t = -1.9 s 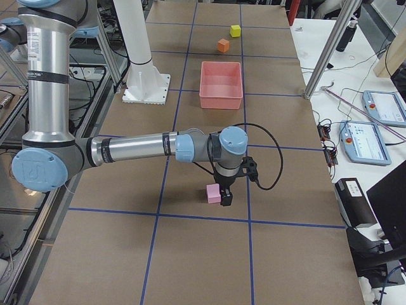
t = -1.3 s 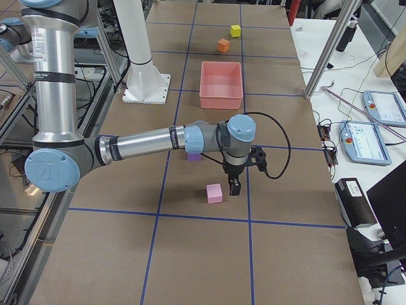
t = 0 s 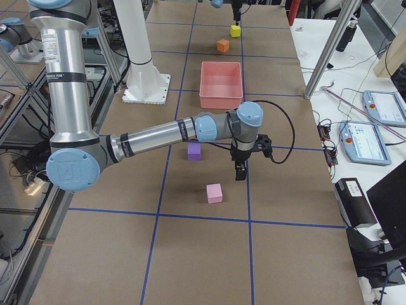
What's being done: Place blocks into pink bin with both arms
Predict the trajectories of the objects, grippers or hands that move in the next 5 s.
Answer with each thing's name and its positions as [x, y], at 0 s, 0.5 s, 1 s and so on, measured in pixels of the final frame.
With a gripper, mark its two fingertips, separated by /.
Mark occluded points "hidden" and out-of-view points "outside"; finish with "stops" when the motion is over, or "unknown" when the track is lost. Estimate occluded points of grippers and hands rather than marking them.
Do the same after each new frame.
yellow block: [235, 30] [235, 30] [236, 30] [238, 30] [238, 33] [233, 48] [228, 61] [224, 71] [221, 81] [220, 85] [220, 85]
robot's left gripper: [234, 20]/[236, 26] [234, 25]/[236, 31] [233, 29]/[235, 34] [234, 31]/[235, 34] [239, 30]/[240, 33] [232, 48]/[233, 52] [223, 64]/[225, 69] [224, 47]/[225, 54] [238, 20]/[235, 26] [243, 13]/[238, 18] [243, 12]/[238, 18]
robot's right gripper: [234, 161]/[238, 179] [234, 161]/[238, 179] [233, 162]/[237, 180] [233, 162]/[237, 180] [233, 161]/[237, 179] [233, 157]/[238, 175] [232, 151]/[237, 168] [224, 133]/[226, 149] [213, 128]/[213, 144] [201, 136]/[201, 150] [194, 142]/[194, 156]

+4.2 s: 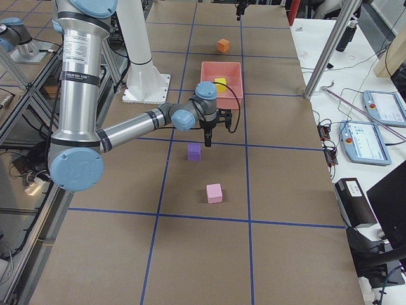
purple block: [194, 151] [194, 151] [194, 151] [195, 150] [209, 125] [219, 102] [226, 83] [227, 84] [227, 89] [226, 93] [226, 93]
robot's left gripper: [241, 16]/[237, 21] [243, 13]/[238, 18] [243, 12]/[238, 18] [242, 13]/[238, 18] [242, 13]/[237, 18] [241, 14]/[237, 19] [243, 19]/[240, 24] [237, 29]/[235, 34] [228, 37]/[224, 43] [228, 39]/[220, 44] [227, 40]/[219, 45]
robot's right gripper: [209, 131]/[209, 146] [198, 138]/[198, 153] [193, 144]/[192, 158] [193, 148]/[192, 159] [204, 131]/[204, 140] [221, 92]/[220, 101] [228, 75]/[226, 84] [229, 74]/[226, 86] [237, 84]/[238, 96] [239, 90]/[241, 103] [238, 93]/[240, 106]

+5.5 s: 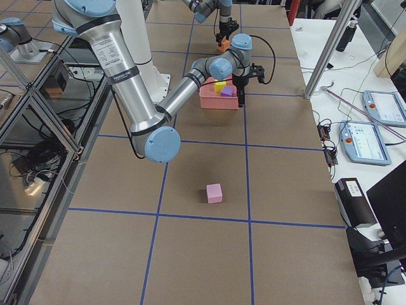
orange block: [223, 45] [221, 45] [223, 46] [227, 48] [222, 69] [219, 78] [217, 79] stops
pink block: [214, 193] [214, 193] [214, 193] [214, 193] [214, 193] [214, 193] [214, 193] [214, 193] [214, 193] [214, 193] [219, 182]
robot's left gripper: [225, 42]/[218, 47] [221, 45]/[216, 47] [222, 40]/[220, 42] [225, 45]/[225, 46] [225, 51]/[226, 54] [228, 40]/[226, 43] [232, 27]/[227, 31] stops
robot's right gripper: [238, 94]/[240, 107] [238, 97]/[240, 110] [239, 112]/[243, 125] [233, 136]/[240, 151] [220, 158]/[227, 173] [211, 178]/[218, 195] [215, 186]/[220, 204] [215, 183]/[219, 201] [214, 180]/[218, 198] [212, 183]/[216, 200] [214, 182]/[217, 194]

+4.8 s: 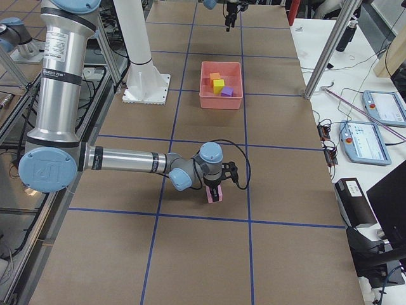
pink block: [214, 193] [230, 162] [238, 131] [234, 101] [230, 80] [228, 86] [226, 92] stops
robot's left gripper: [232, 28]/[227, 32] [232, 28]/[227, 32] [232, 28]/[227, 32] [231, 28]/[227, 32] [231, 28]/[227, 32] [231, 28]/[227, 32] [232, 21]/[229, 25] [233, 0]/[230, 5] outside outside outside
robot's right gripper: [212, 184]/[215, 199] [225, 164]/[227, 174] [241, 119]/[241, 129] [238, 84]/[236, 93] [229, 70]/[225, 82] [225, 75]/[221, 86] [235, 87]/[235, 99] [245, 112]/[250, 126] [238, 153]/[245, 171] [228, 168]/[235, 187] [226, 170]/[232, 190]

